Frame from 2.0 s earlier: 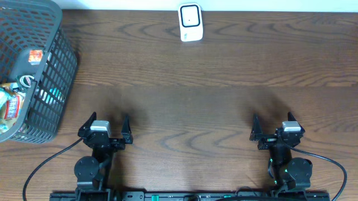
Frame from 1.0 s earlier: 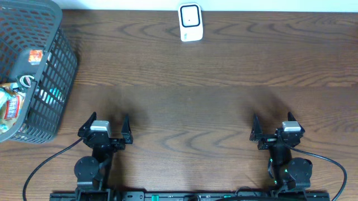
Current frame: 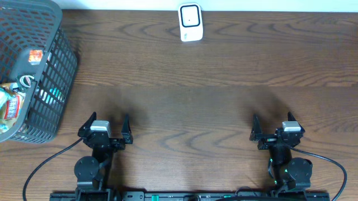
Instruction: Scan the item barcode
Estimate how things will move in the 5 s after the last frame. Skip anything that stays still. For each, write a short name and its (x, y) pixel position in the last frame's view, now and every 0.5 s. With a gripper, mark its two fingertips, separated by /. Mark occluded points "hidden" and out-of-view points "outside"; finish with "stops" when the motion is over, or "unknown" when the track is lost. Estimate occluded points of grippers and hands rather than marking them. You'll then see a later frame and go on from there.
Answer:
robot's left gripper: (98, 113)/(127, 115) (97, 113)/(127, 115) (90, 103)/(124, 109) (77, 108)/(118, 115) (90, 61)/(129, 78) (78, 39)/(116, 48) (69, 22)/(106, 21) outside/(19, 3) outside outside/(3, 55) outside/(12, 74)

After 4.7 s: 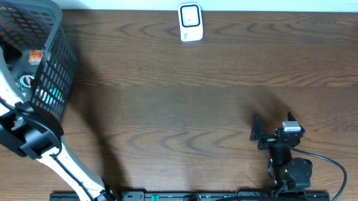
small teal wrapped packet: hidden hidden hidden hidden hidden hidden (11, 65) (11, 46) (11, 23) (86, 9) (149, 26)
robot's left gripper: outside/(10, 64) outside/(14, 78) outside/(18, 86) outside/(9, 95) (2, 105)/(3, 104) outside (8, 58)/(9, 56) (3, 41)/(4, 40) outside (85, 5)/(86, 5) (156, 27)/(157, 27)

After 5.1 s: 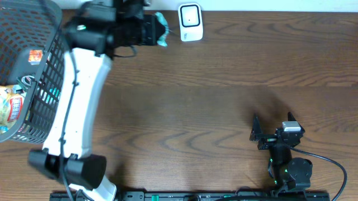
small teal wrapped packet: (162, 29) (193, 48) (219, 65) (225, 73) (227, 82) stops
robot's left gripper: (163, 31)/(164, 31) (194, 50)/(196, 50) (223, 65)/(224, 65) (218, 63)/(229, 72) (192, 44)/(209, 52) (147, 32)/(168, 36) (102, 8)/(127, 10) outside/(18, 21) outside (3, 99)/(25, 87) (7, 110)/(29, 100)

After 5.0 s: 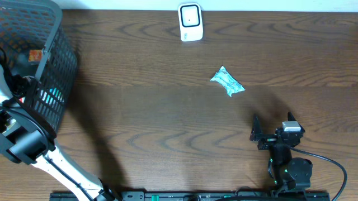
pale yellow snack bag: (11, 106) (11, 106) (11, 106) (11, 106) hidden (10, 71) (13, 51) (17, 36) (49, 33) (112, 35) (149, 46)
dark green packet with white ring label: (26, 82) (26, 82) (26, 82) (27, 81) (31, 78) (32, 75) stops
robot's left gripper: (7, 110)/(29, 100) (13, 113)/(35, 105) (12, 113)/(32, 106) (19, 112)/(20, 112) (23, 101)/(24, 100) (1, 63)/(3, 61) (9, 35)/(11, 34) (8, 24)/(10, 23) (38, 17)/(40, 17) (115, 27)/(117, 27) (156, 45)/(159, 44)

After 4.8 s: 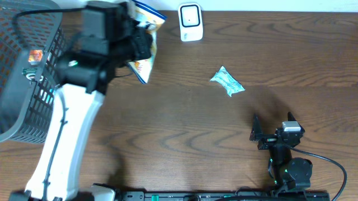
pale yellow snack bag: (143, 40) (158, 54) (172, 68) (186, 82) stops
robot's left gripper: (147, 39)/(149, 39) (169, 56)/(171, 55) (182, 67)/(184, 66) (186, 76)/(195, 71) (181, 67)/(202, 60) (113, 28)/(140, 19) (72, 31)/(99, 17) (28, 26)/(54, 5) outside outside/(3, 52) outside/(8, 55)

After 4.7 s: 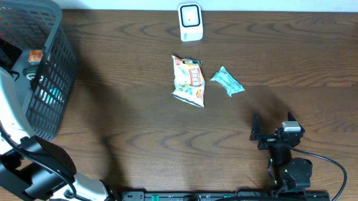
dark green packet with white ring label: (32, 75) (32, 75) (32, 75) (32, 75) (32, 75) hidden hidden hidden (17, 20) (80, 23) (143, 45)
robot's left gripper: outside/(8, 55) outside/(8, 56) outside/(12, 56) (18, 75)/(33, 56) (31, 82)/(43, 66) (36, 78)/(40, 73) (10, 55)/(12, 52) outside (14, 21)/(15, 17) (91, 14)/(93, 12) (144, 44)/(147, 43)

